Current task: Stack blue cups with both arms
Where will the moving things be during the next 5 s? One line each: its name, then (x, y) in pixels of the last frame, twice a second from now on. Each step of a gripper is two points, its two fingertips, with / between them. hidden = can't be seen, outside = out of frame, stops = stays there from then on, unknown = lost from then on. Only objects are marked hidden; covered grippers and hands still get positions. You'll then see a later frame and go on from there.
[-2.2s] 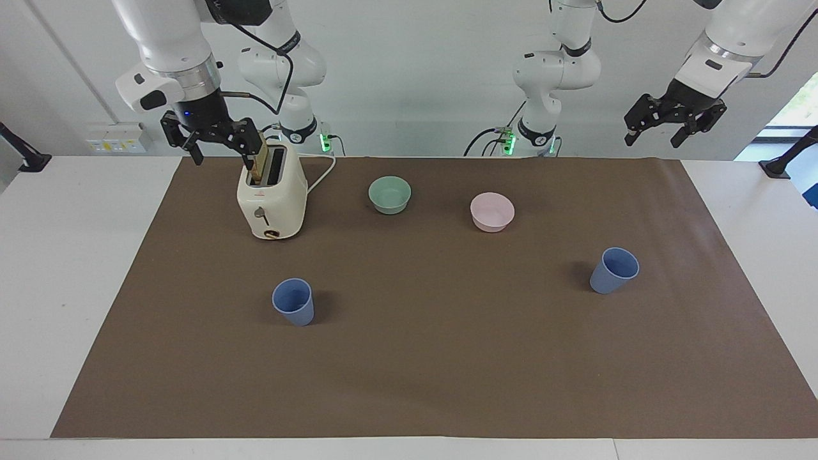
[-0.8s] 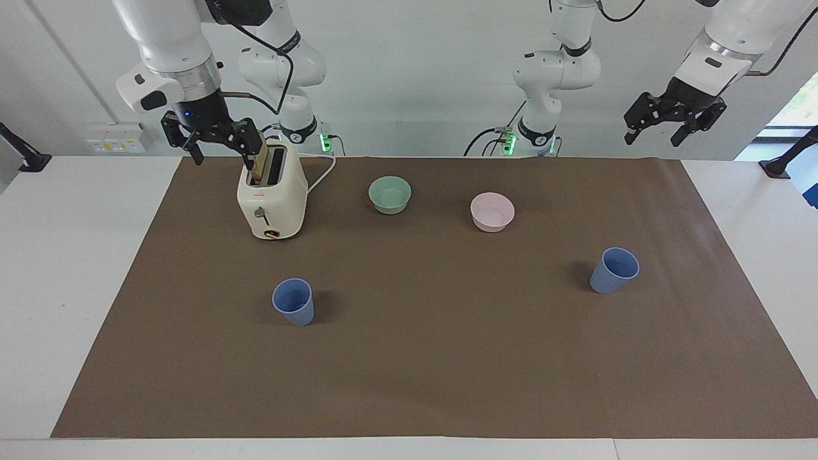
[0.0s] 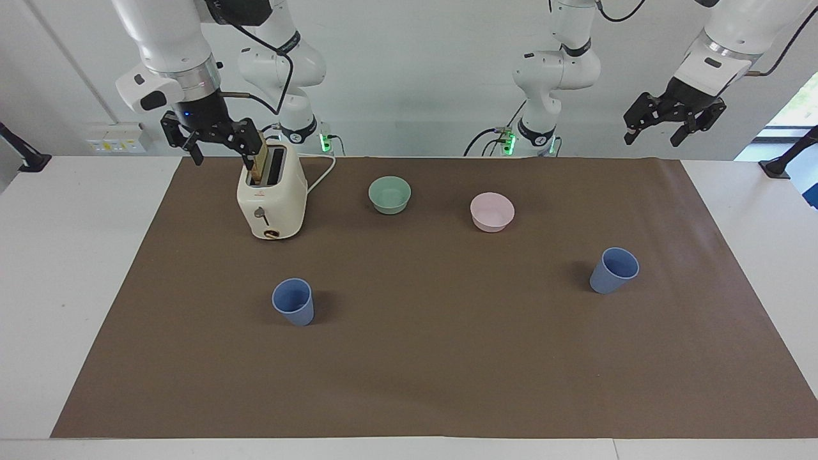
blue cup: (613, 270) (613, 270) (613, 270) (613, 270) (613, 270) (613, 270) (613, 270) (612, 269) (599, 267) (563, 265) (480, 262)
robot's left gripper: (631, 141)/(673, 142) (630, 142)/(673, 143) (630, 142)/(673, 143) (631, 143)/(673, 144) (648, 202)/(687, 199) (650, 260)/(681, 251) (623, 259)/(651, 251) (618, 262)/(631, 258) (630, 262)/(632, 262) (573, 256)/(574, 256) (488, 254)/(489, 253)
robot's right gripper: (202, 162)/(249, 166) (202, 162)/(249, 166) (202, 162)/(249, 166) (202, 162)/(249, 166) (202, 162)/(249, 166) (202, 162)/(249, 166) (202, 162)/(249, 166) (202, 162)/(249, 166) (202, 162)/(249, 166) (196, 162)/(242, 167) (198, 180)/(244, 185)

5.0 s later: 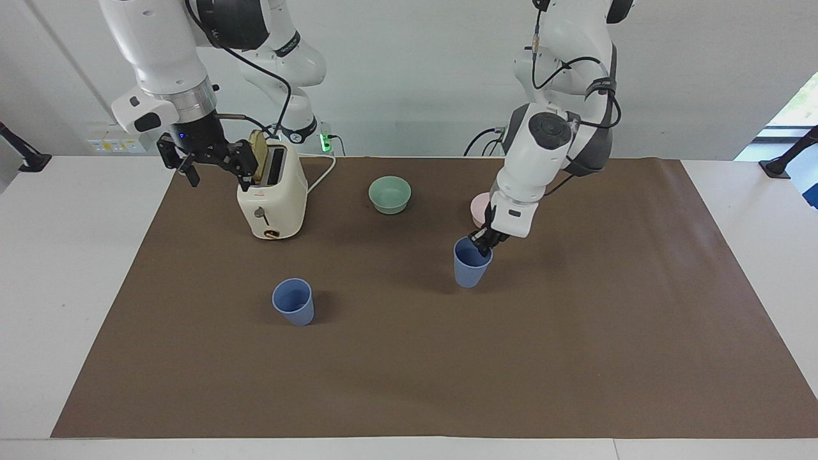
blue cup: (472, 262) (450, 268) (446, 272) stops
blue cup: (294, 302) (294, 302) (294, 302) (294, 302) (294, 302) (294, 301) (294, 299) (319, 262) (397, 223) (444, 223) (445, 239)
robot's left gripper: (483, 255)/(484, 254) (462, 261)/(463, 260) (456, 266)/(457, 266) (454, 270)/(468, 264) (505, 261)/(539, 251) (603, 219)/(642, 216) (631, 180)/(674, 182) (630, 165)/(674, 167) (639, 162)/(682, 163) stops
robot's right gripper: (198, 184)/(245, 188) (213, 225)/(258, 228) (224, 261)/(268, 263) (238, 278)/(280, 279) (251, 293)/(291, 293) (262, 296)/(291, 296) (276, 297)/(278, 297) (284, 253)/(285, 253) (395, 212)/(397, 212) (425, 216)/(426, 216) (428, 233)/(429, 233)

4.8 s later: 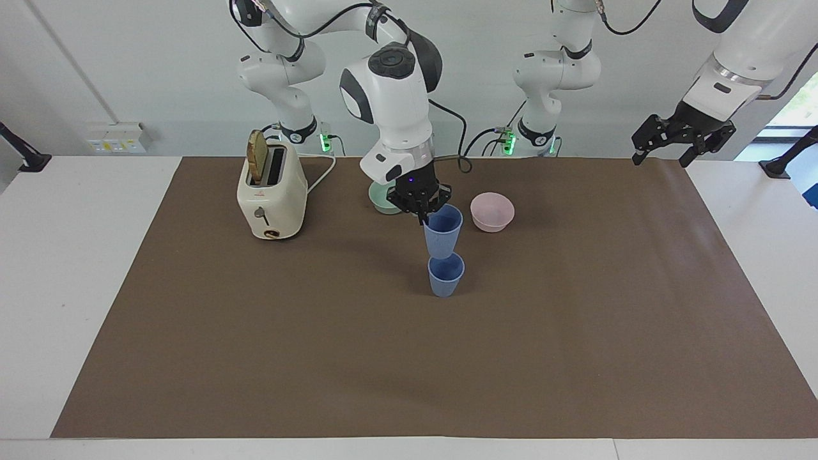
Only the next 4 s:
blue cup: (442, 231) (447, 246) (444, 270) stops
robot's right gripper: (423, 223)/(425, 223) (429, 238)/(430, 238) (423, 238)/(438, 238) (410, 237)/(442, 237) (308, 205)/(353, 208) (231, 162)/(276, 171) (220, 149)/(267, 154) (215, 150)/(263, 153) (212, 151)/(260, 153)

